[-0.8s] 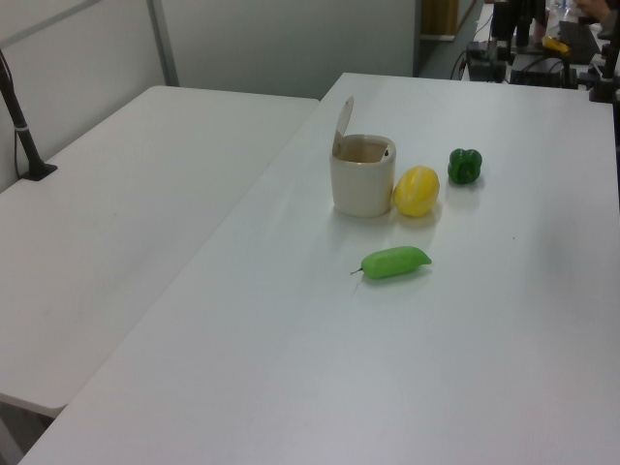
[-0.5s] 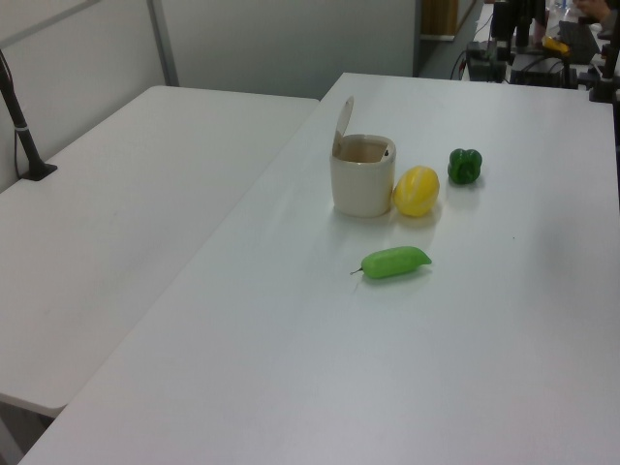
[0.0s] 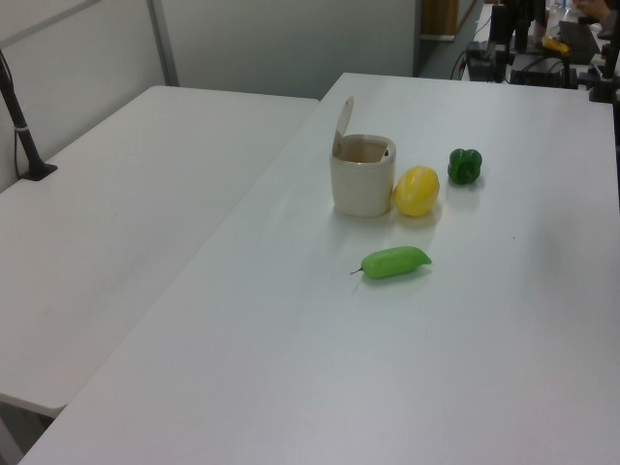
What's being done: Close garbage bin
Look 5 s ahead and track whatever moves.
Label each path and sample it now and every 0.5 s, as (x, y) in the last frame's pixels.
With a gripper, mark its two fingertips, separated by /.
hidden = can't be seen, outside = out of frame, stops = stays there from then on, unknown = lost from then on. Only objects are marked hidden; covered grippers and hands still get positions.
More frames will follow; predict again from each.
gripper: (521, 49)/(503, 63) (514, 54)/(495, 65) (497, 50)/(479, 60) (457, 54)/(454, 55) (416, 61)/(416, 61) (392, 58)/(392, 58) (371, 67)/(371, 67) (364, 94)/(364, 95) (362, 116)/(362, 116) (355, 93)/(355, 93) (348, 72)/(348, 72)

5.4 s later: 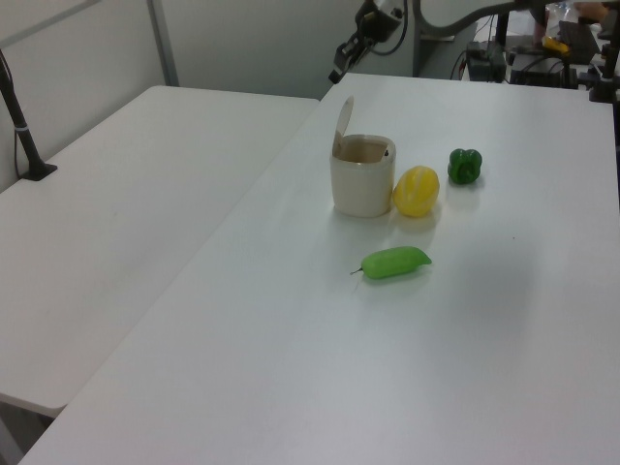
white garbage bin lid: (343, 125) (345, 126) (353, 132) (359, 142) (362, 149) stops
gripper: (334, 80)/(333, 80) (333, 102)/(333, 102) (353, 124)/(353, 124) (364, 139)/(364, 139) (369, 151)/(368, 151) (368, 151)/(368, 151) (389, 127)/(389, 127) (456, 89)/(451, 93) (485, 61)/(470, 76) (515, 47)/(500, 63) unknown

